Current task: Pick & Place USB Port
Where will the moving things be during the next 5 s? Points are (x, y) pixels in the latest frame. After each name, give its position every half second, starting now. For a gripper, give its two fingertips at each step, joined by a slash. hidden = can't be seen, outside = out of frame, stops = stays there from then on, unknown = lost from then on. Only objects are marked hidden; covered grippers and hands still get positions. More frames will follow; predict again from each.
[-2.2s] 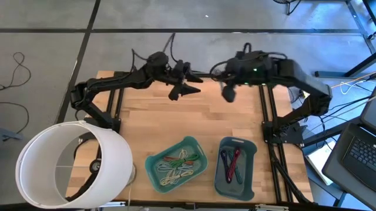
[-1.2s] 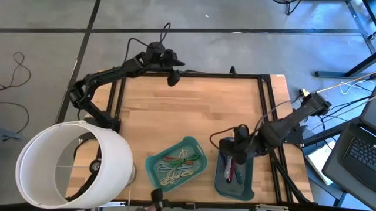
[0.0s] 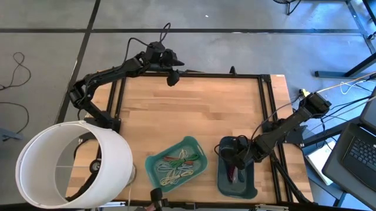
green plastic basket: (176, 164) (176, 164) (176, 164) (176, 164) (177, 165) (181, 168) stops
robot's left gripper: (184, 65)/(187, 73) (184, 65)/(187, 73) (164, 90)/(165, 97) (142, 126)/(142, 126) (147, 151)/(147, 151) (157, 164)/(157, 164) (167, 155)/(167, 155) (165, 118)/(165, 118) (168, 102)/(168, 102) (167, 97)/(167, 97) (165, 98)/(165, 98)
robot's right gripper: (234, 160)/(235, 160) (226, 157)/(234, 157) (231, 117)/(238, 115) (236, 89)/(241, 85) (238, 81)/(244, 78) (238, 82)/(244, 78) (237, 88)/(242, 84) (249, 118)/(252, 116) (270, 144)/(270, 144) (263, 161)/(263, 161) (247, 170)/(247, 170)

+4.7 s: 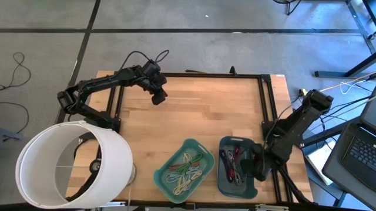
grey coiled USB cable: (234, 168) (229, 168) (223, 166) (219, 165) (217, 164) (217, 164) (217, 164) (217, 164) (217, 164) (218, 165) (219, 172)
green plastic basket: (184, 171) (179, 170) (176, 169) (171, 169) (170, 169) (170, 169) (170, 173) (171, 176) stops
blue plastic basket: (237, 168) (228, 166) (222, 165) (215, 162) (213, 161) (213, 161) (213, 161) (213, 161) (213, 161) (214, 163) (215, 170)
robot's left gripper: (167, 96)/(167, 96) (156, 107)/(156, 107) (148, 127)/(148, 127) (149, 133)/(149, 133) (139, 149)/(139, 149) (150, 153)/(150, 153) (147, 156)/(147, 156) (157, 151)/(157, 151) (162, 123)/(162, 123) (172, 89)/(172, 89) (169, 77)/(169, 77)
robot's right gripper: (256, 168)/(256, 168) (246, 170)/(246, 170) (239, 166)/(239, 166) (233, 160)/(233, 160) (232, 147)/(232, 147) (229, 122)/(229, 122) (233, 107)/(233, 107) (232, 107)/(232, 107) (220, 120)/(220, 120) (208, 130)/(208, 130) (210, 139)/(210, 139)

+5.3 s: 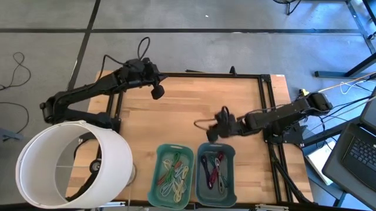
robot's left gripper: (168, 76)/(168, 76) (162, 66)/(162, 67) (136, 100)/(136, 100) (142, 107)/(142, 107) (139, 106)/(139, 106) (150, 133)/(150, 133) (148, 143)/(148, 143) (149, 145)/(149, 145) (150, 142)/(150, 142) (150, 142)/(150, 142) (149, 134)/(149, 135)
robot's right gripper: (209, 127)/(209, 127) (208, 85)/(208, 85) (236, 107)/(236, 107) (236, 113)/(236, 113) (236, 108)/(236, 108) (226, 134)/(226, 134) (236, 140)/(236, 140) (236, 142)/(236, 142) (235, 143)/(235, 142) (237, 150)/(236, 149) (234, 138)/(234, 137)

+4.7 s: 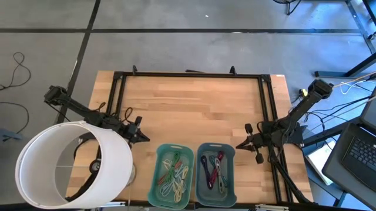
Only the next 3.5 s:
robot's left gripper: (150, 141)/(150, 141) (148, 125)/(147, 125) (148, 111)/(148, 111) stops
robot's right gripper: (236, 148)/(236, 148) (233, 127)/(233, 127) (239, 106)/(239, 105) (243, 102)/(243, 102) (239, 106)/(239, 105) (239, 106)/(239, 105) (238, 130)/(238, 130) (238, 129)/(238, 129)

